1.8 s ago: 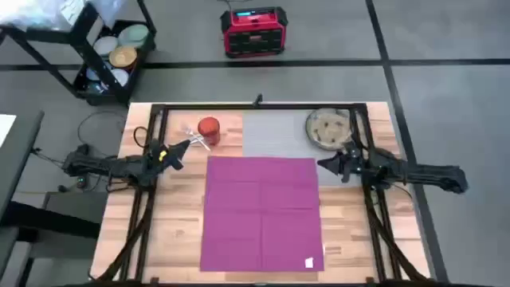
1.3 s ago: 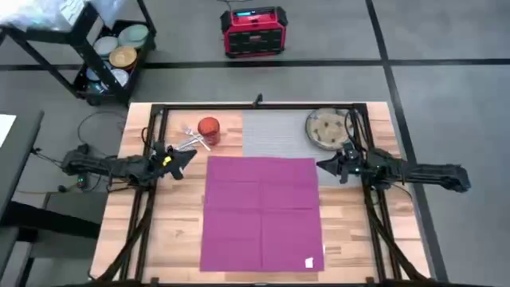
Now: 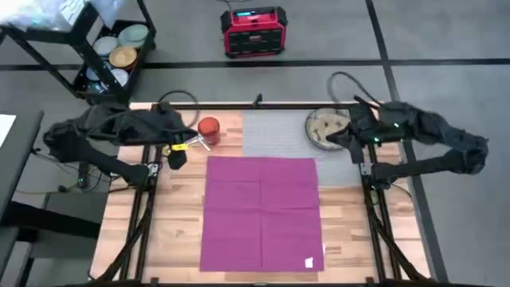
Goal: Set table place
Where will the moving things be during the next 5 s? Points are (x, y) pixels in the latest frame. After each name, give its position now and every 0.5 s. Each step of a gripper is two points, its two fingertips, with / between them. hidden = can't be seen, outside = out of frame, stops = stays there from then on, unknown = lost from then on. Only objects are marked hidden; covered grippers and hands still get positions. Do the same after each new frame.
left gripper: (198, 134)/(198, 132) (210, 150)/(210, 142) (211, 161)/(213, 151) (209, 163)/(212, 155) (209, 163)/(213, 155) (211, 162)/(213, 158) (206, 163)/(208, 161) (204, 172)/(205, 169) (205, 166)/(206, 163) stops
right gripper: (326, 136)/(327, 139) (321, 136)/(322, 139) (317, 135)/(318, 138) (310, 140)/(311, 143) (304, 145)/(305, 148) (303, 146)/(304, 148) (303, 146)/(304, 148) (303, 146)/(305, 148) (309, 147)/(312, 155) (309, 151)/(313, 160) (308, 152)/(312, 161)

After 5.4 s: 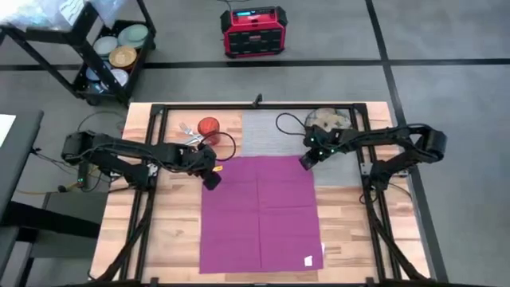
purple cloth napkin: (260, 214) (260, 214) (260, 214) (259, 215) (258, 216) (257, 217) (258, 218) (258, 219) (258, 223) (258, 226) (259, 233)
left gripper: (204, 165)/(206, 163) (204, 165)/(206, 163) (204, 165)/(206, 163) (203, 166)/(205, 163) (202, 167)/(204, 164) (202, 168)/(203, 165) (201, 169)/(203, 167) (201, 172)/(202, 170) (200, 182)/(202, 179) (199, 191)/(201, 189) (198, 205)/(200, 203)
right gripper: (307, 153)/(311, 161) (308, 154)/(312, 162) (307, 155)/(311, 162) (306, 156)/(309, 162) (306, 158)/(308, 162) (305, 160)/(307, 163) (306, 164)/(308, 166) (307, 169)/(309, 171) (308, 179)/(309, 181) (308, 189)/(310, 191) (312, 203)/(314, 206)

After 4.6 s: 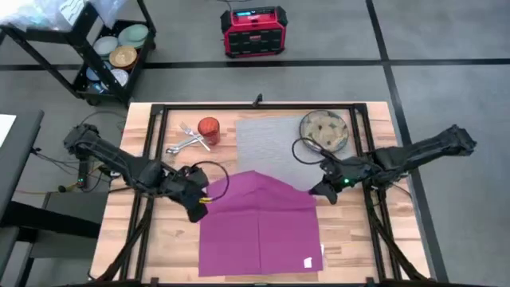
purple cloth napkin: (258, 227) (259, 234) (260, 240) (260, 243) (260, 243) (258, 230) (255, 214) (254, 194) (252, 155) (252, 156) (253, 182)
left gripper: (199, 193)/(201, 191) (198, 208)/(199, 206) (198, 226)/(200, 223) (203, 243)/(205, 241) (205, 233)/(207, 231) (205, 191)/(206, 189) (206, 164)/(207, 162) (204, 147)/(205, 144) (194, 122)/(195, 120) (197, 143)/(197, 140) (196, 194)/(196, 191)
right gripper: (308, 191)/(310, 193) (313, 206)/(315, 209) (315, 224)/(317, 226) (315, 237)/(317, 239) (314, 226)/(316, 228) (311, 187)/(313, 190) (309, 165)/(310, 167) (312, 145)/(313, 147) (318, 122)/(319, 125) (313, 138)/(314, 141) (315, 183)/(317, 185)

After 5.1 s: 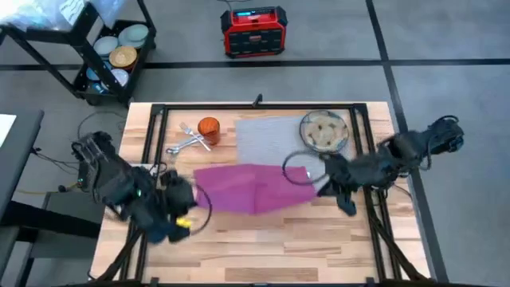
purple cloth napkin: (253, 188) (249, 224) (248, 223) (248, 219) (248, 215) stops
left gripper: (196, 205)/(196, 203) (190, 254)/(190, 252) (188, 254)/(189, 251) (189, 232)/(190, 230) (191, 211)/(192, 208) (193, 206)/(190, 200) (202, 222)/(195, 214) (202, 238)/(196, 230) (199, 243)/(195, 235) stops
right gripper: (316, 193)/(318, 195) (313, 238)/(315, 241) (308, 232)/(309, 235) (304, 198)/(306, 200) (299, 183)/(301, 186) (292, 182)/(297, 186) (292, 188)/(297, 193) (294, 194)/(298, 198) (296, 191)/(295, 198) (300, 196)/(297, 204) (306, 212)/(308, 222)

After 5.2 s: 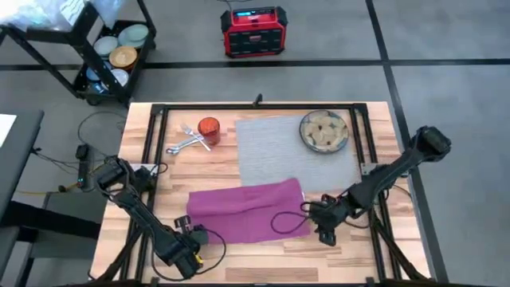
purple cloth napkin: (248, 214) (248, 214) (248, 214) (248, 214) (249, 212) (252, 209) (267, 187) (269, 191) (270, 190) (268, 185) (269, 181)
left gripper: (200, 241)/(198, 238) (200, 241)/(198, 238) (200, 241)/(198, 238) (200, 241)/(198, 238) (201, 239)/(199, 237) (202, 211)/(201, 209) (209, 187)/(208, 185) (209, 194)/(208, 192) (210, 189)/(209, 186) (213, 172)/(212, 169) (218, 166)/(217, 163)
right gripper: (308, 220)/(314, 231) (303, 220)/(308, 231) (302, 220)/(306, 231) (300, 223)/(304, 232) (300, 225)/(302, 227) (304, 199)/(304, 201) (329, 168)/(330, 171) (333, 180)/(333, 182) (333, 177)/(334, 180) (332, 163)/(333, 166) (333, 163)/(334, 165)

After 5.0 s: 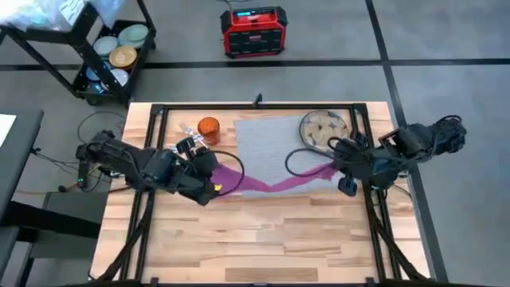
purple cloth napkin: (269, 181) (269, 179) (271, 196) (262, 184) (261, 187) (261, 199) (262, 203) (263, 207) (262, 215) (261, 223) (261, 223)
left gripper: (218, 166)/(217, 163) (214, 163)/(214, 161) (214, 189)/(213, 187) (207, 175)/(206, 173) (204, 199)/(204, 197) (206, 217)/(205, 215) (208, 223)/(208, 220) (208, 224)/(207, 221) (208, 231)/(206, 227) (208, 240)/(206, 234) (212, 242)/(211, 232)
right gripper: (333, 163)/(334, 165) (331, 161)/(332, 163) (332, 186)/(333, 188) (319, 170)/(320, 172) (312, 194)/(312, 196) (312, 212)/(312, 214) (312, 215)/(312, 218) (313, 226)/(314, 228) (310, 233)/(310, 240) (303, 233)/(303, 246) (300, 228)/(299, 239)

